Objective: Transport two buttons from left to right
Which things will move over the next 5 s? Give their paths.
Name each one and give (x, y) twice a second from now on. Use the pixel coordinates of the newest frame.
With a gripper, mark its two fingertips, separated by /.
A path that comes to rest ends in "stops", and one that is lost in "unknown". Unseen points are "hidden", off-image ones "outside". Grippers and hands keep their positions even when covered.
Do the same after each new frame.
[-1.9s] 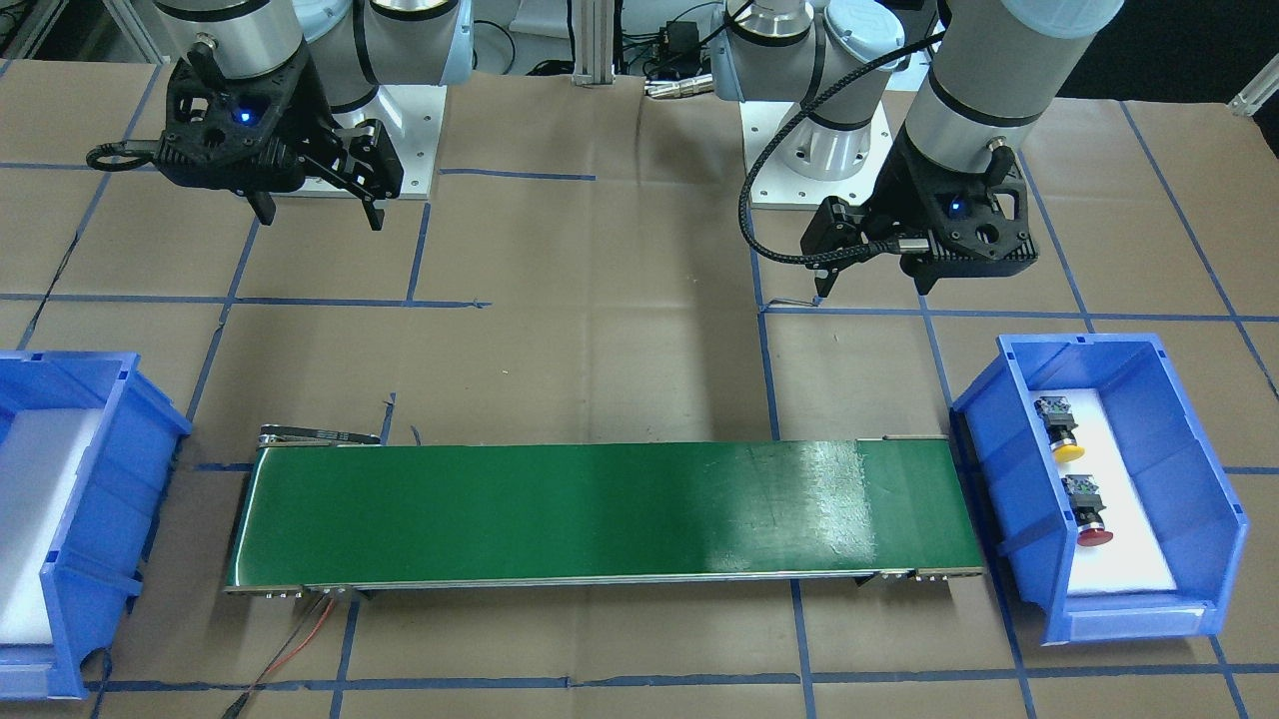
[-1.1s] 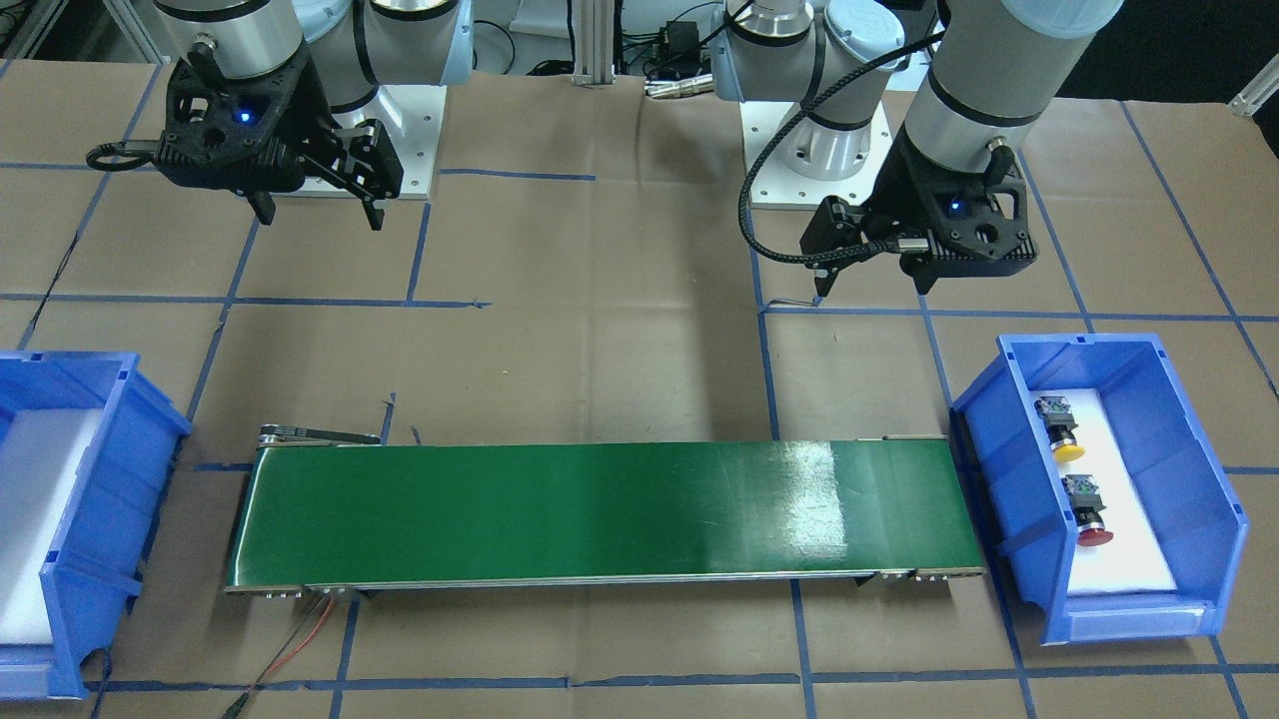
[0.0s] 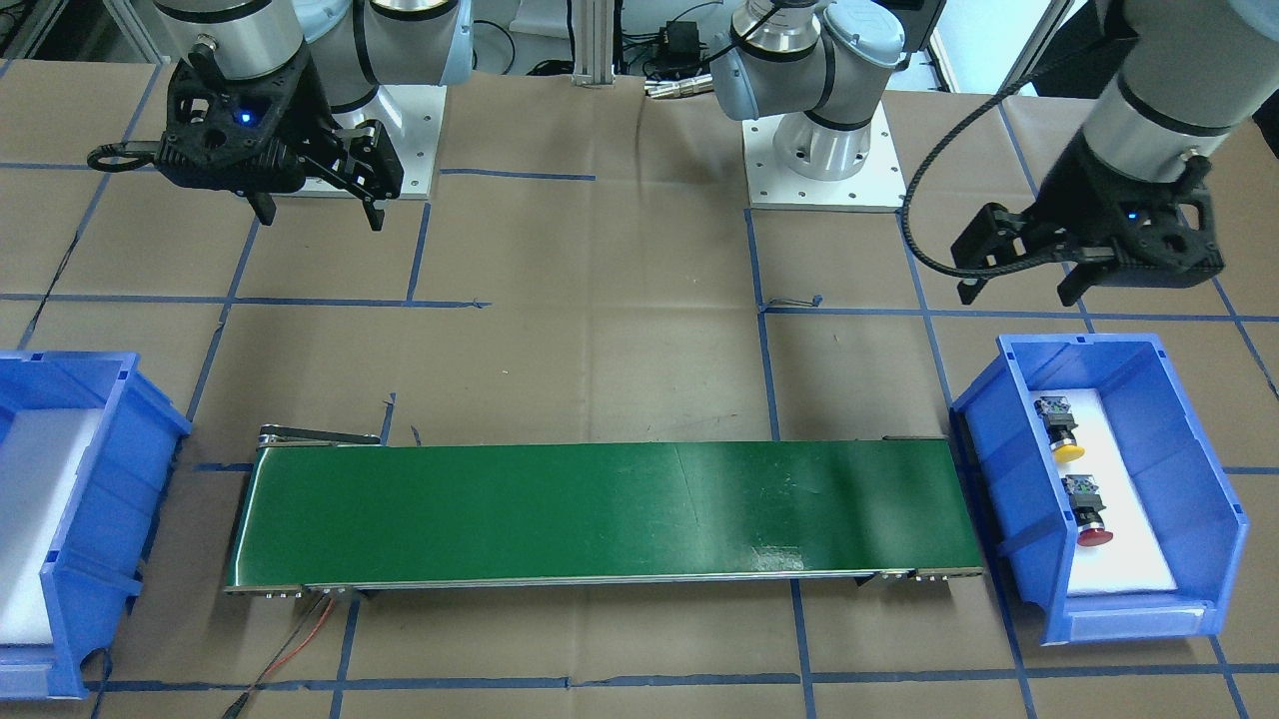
yellow push button: (1059, 427) (1059, 427) (1059, 427) (1059, 427) (1059, 427) (1059, 427) (1059, 427) (1059, 427) (1101, 424) (1149, 411) (1140, 406)
robot's left gripper: (1059, 300)/(968, 299) (1175, 297)/(1092, 295) (1202, 334)/(1121, 333) (1165, 394)/(1090, 394) (1121, 420)/(1052, 420) (1085, 422)/(1020, 422) (1079, 420)/(1015, 421) (1068, 426)/(1034, 426) (1105, 427)/(1075, 428) (1183, 394)/(1149, 394) (1166, 401)/(1130, 401)

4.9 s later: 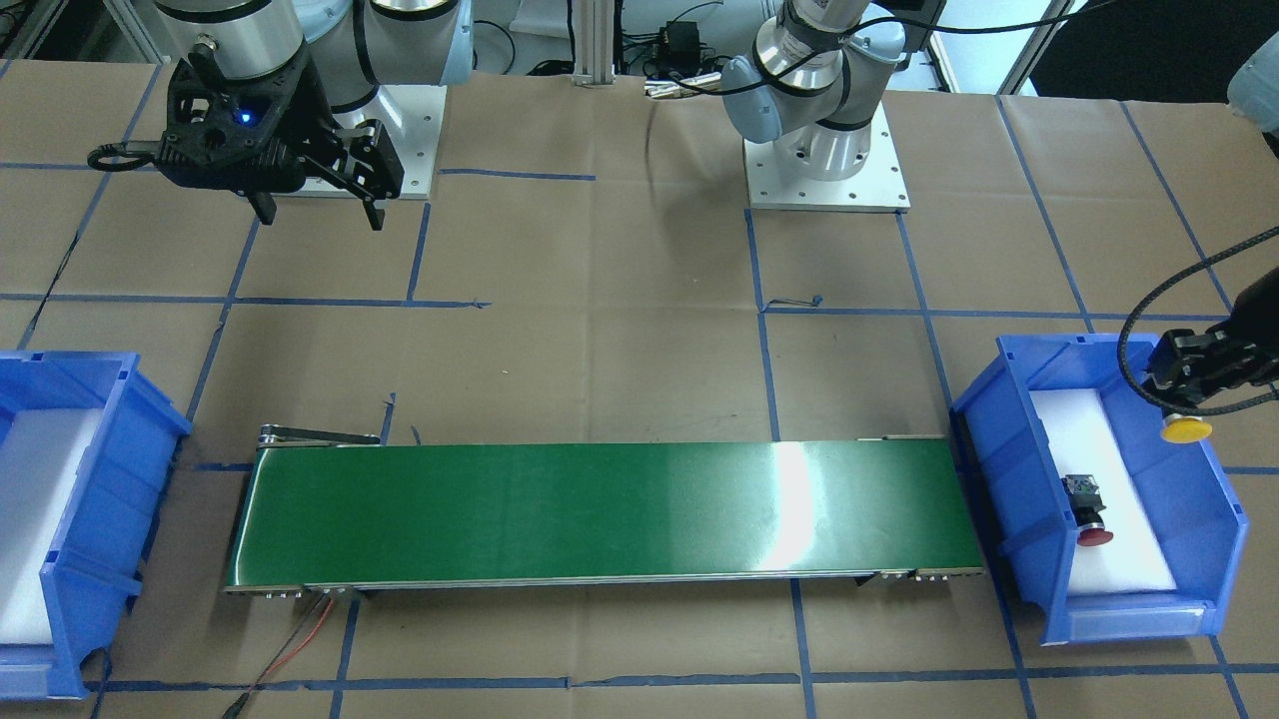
yellow push button: (1175, 399) (1034, 427) (958, 454) (894, 480) (856, 491) (840, 491) (824, 491) (805, 491) (784, 491) (764, 491) (744, 491)
robot's left gripper: (1185, 395)/(1149, 395) (1059, 418)/(1021, 420) (929, 451)/(894, 456) (880, 478)/(847, 483) (872, 481)/(840, 486) (884, 477)/(828, 486) (927, 450)/(847, 463) (969, 386)/(879, 398) (1058, 396)/(967, 403) (1192, 408)/(1104, 407) (1229, 430)/(1148, 429)

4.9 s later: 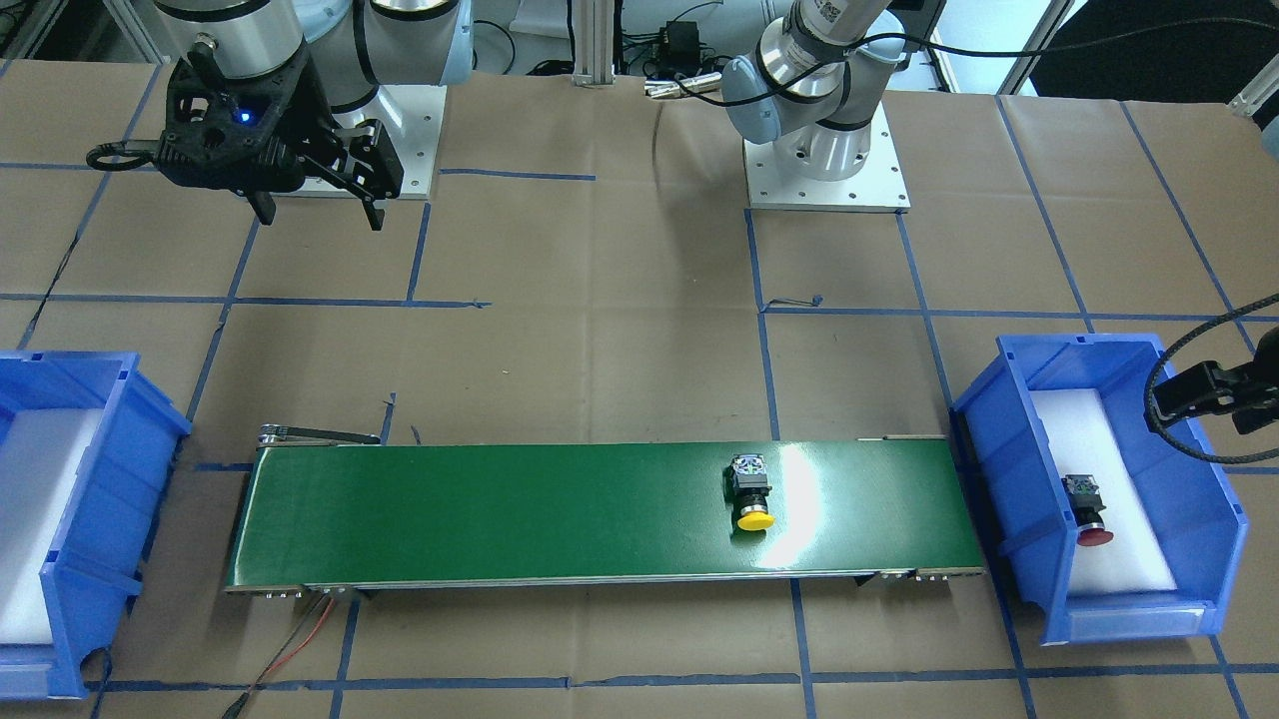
yellow push button: (749, 491) (729, 492) (709, 493) (689, 493) (669, 494) (650, 495) (631, 495) (612, 495) (594, 495) (570, 495) (547, 496)
red push button: (1085, 509) (1085, 509) (1085, 509) (1085, 509) (1087, 509) (1088, 509) (1096, 502) (1122, 474) (1148, 446) (1065, 435) (986, 434)
robot's left gripper: (1233, 425)/(1151, 424) (1196, 441)/(1118, 440) (1164, 462)/(1090, 462) (1142, 485)/(1071, 485) (1125, 496)/(1057, 496) (1111, 502)/(1062, 502) (1108, 508)/(1076, 508) (1135, 496)/(1100, 495) (1165, 420)/(1127, 419) (1119, 405)/(1079, 404) (977, 419)/(938, 421)

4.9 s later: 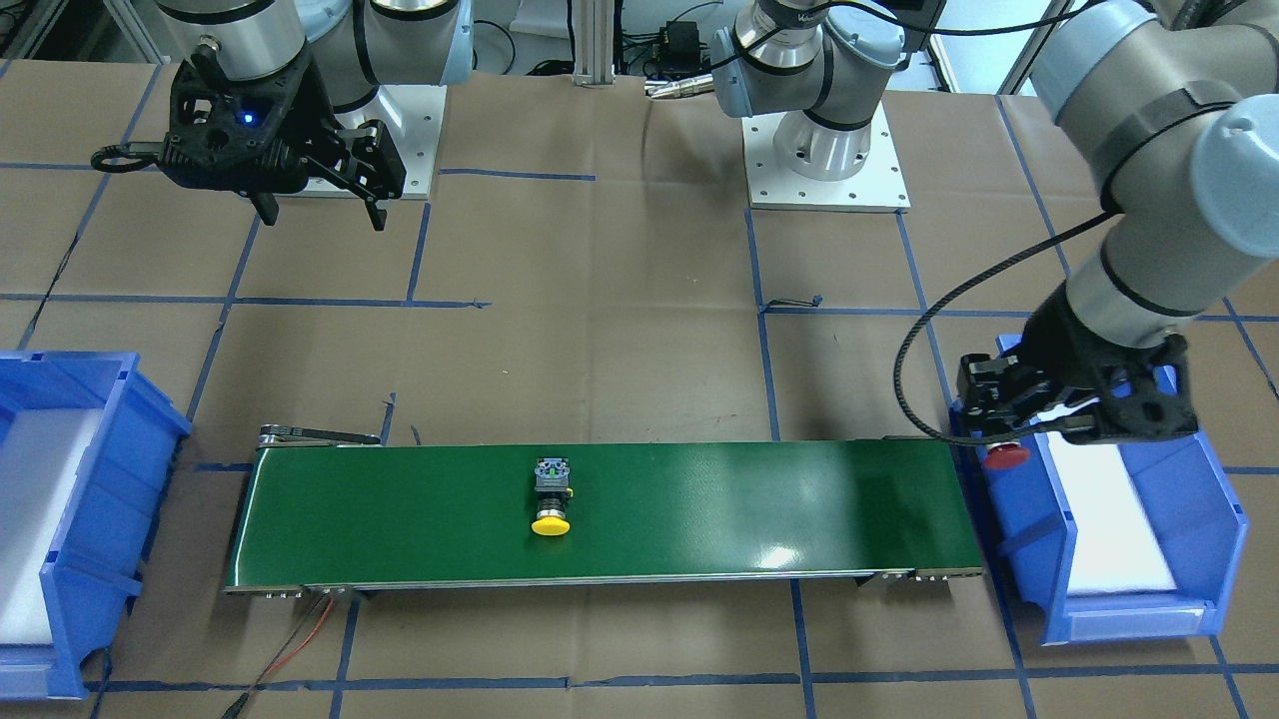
yellow push button: (552, 495) (532, 496) (511, 497) (492, 497) (472, 497) (452, 497) (433, 498) (413, 498) (394, 499) (373, 499) (360, 499)
red push button: (999, 427) (948, 454) (896, 481) (879, 494) (875, 501) (858, 500) (840, 499) (821, 499) (802, 499) (783, 499) (768, 499)
robot's left gripper: (1014, 418)/(974, 420) (919, 436)/(881, 438) (901, 469)/(865, 469) (895, 495)/(860, 495) (892, 496)/(857, 496) (899, 489)/(846, 491) (938, 481)/(857, 485) (943, 403)/(857, 408) (925, 303)/(836, 308) (924, 290)/(835, 295) (922, 293)/(834, 297)
robot's right gripper: (378, 230)/(280, 225) (379, 231)/(282, 226) (380, 231)/(283, 226) (379, 231)/(282, 226) (378, 237)/(280, 232) (374, 325)/(273, 321) (372, 464)/(271, 462) (403, 515)/(310, 514) (420, 523)/(334, 522) (423, 510)/(343, 508) (393, 489)/(340, 488)

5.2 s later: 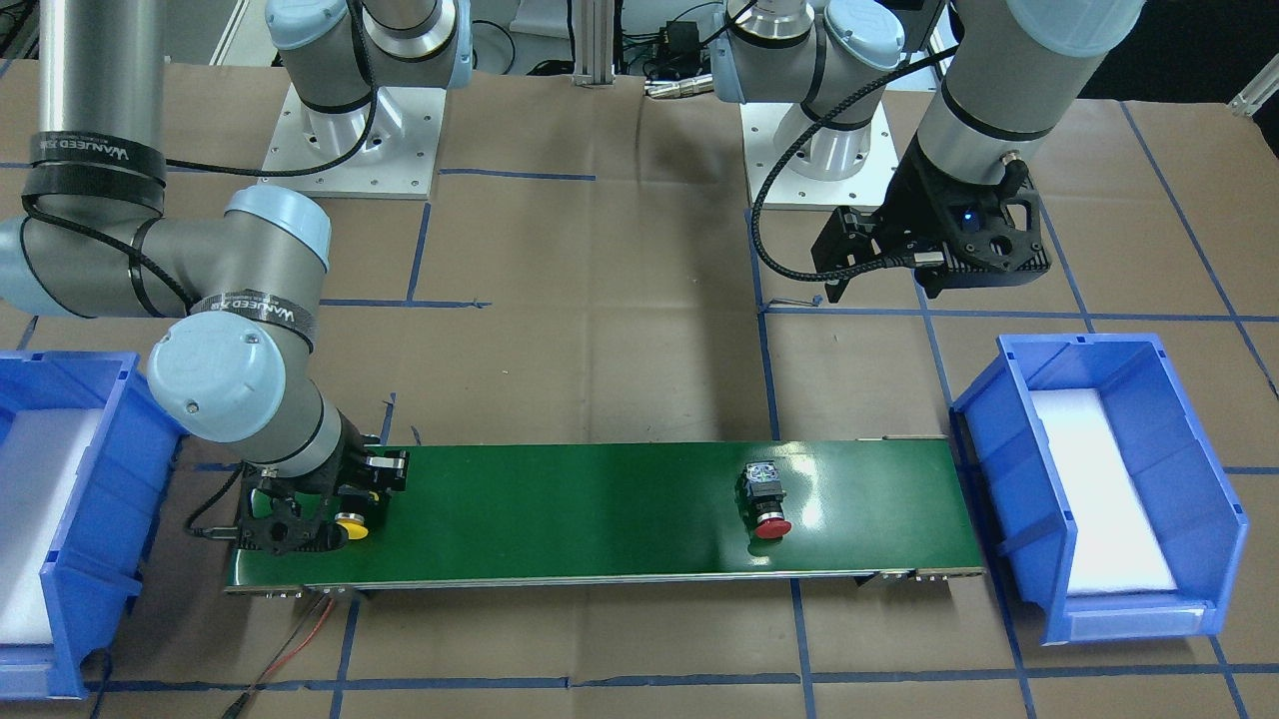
yellow push button: (356, 499) (204, 490) (53, 480) (19, 472) (35, 465) (51, 458) (58, 464) stops
red push button: (763, 499) (746, 499) (729, 499) (710, 500) (691, 500) (672, 501) (654, 501) (635, 501) (619, 503) (600, 503) (580, 503)
robot's right gripper: (370, 491)/(333, 491) (290, 507)/(249, 508) (66, 464)/(17, 466) outside (22, 446)/outside (79, 445)/(43, 449) (90, 457)/(55, 461) (98, 459)/(34, 466) (4, 438)/outside outside (146, 440)/(34, 440)

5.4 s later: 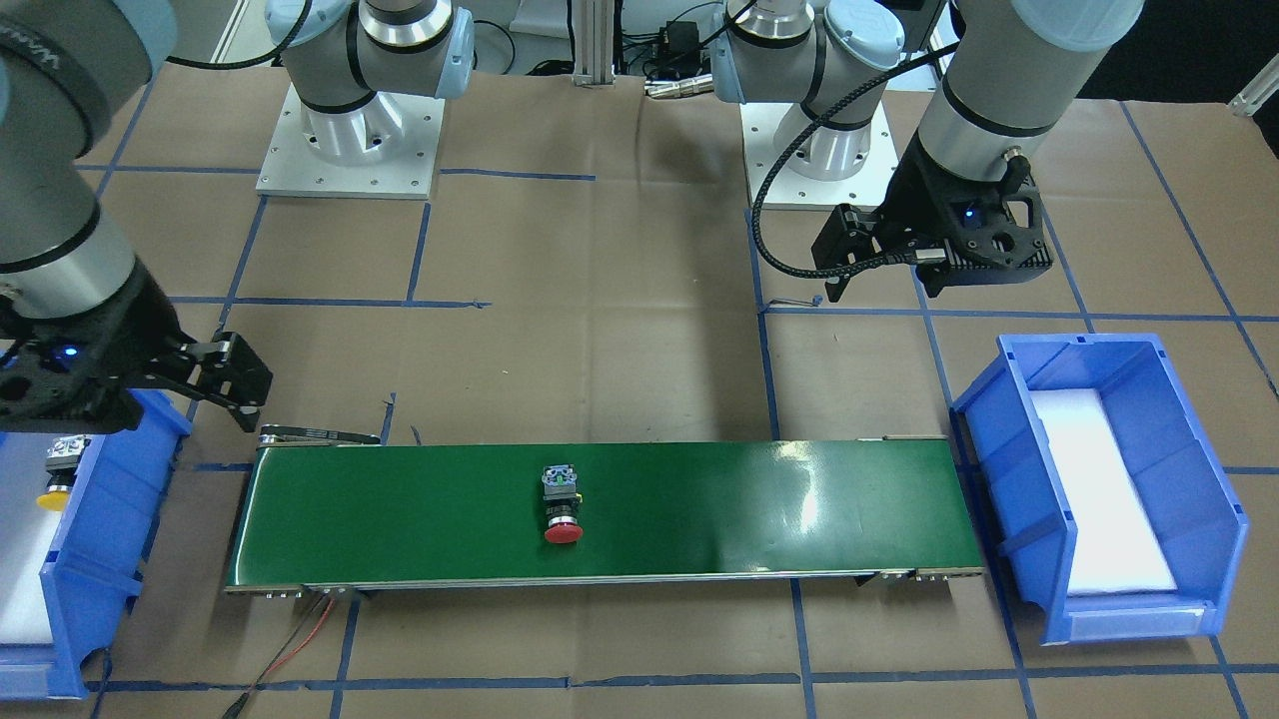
red push button: (562, 503) (549, 503) (527, 504) (502, 505) (482, 505) (460, 505) (438, 505) (418, 506) (398, 507) (347, 497) (282, 482)
robot's right gripper: (251, 427)/(144, 426) (357, 411)/(256, 406) (368, 412)/(268, 407) (369, 414)/(269, 408) (370, 417)/(271, 412) (378, 430)/(281, 425) (395, 479)/(302, 476) (423, 518)/(335, 515) (430, 517)/(348, 514) (410, 501)/(352, 498) (322, 476)/(283, 474)

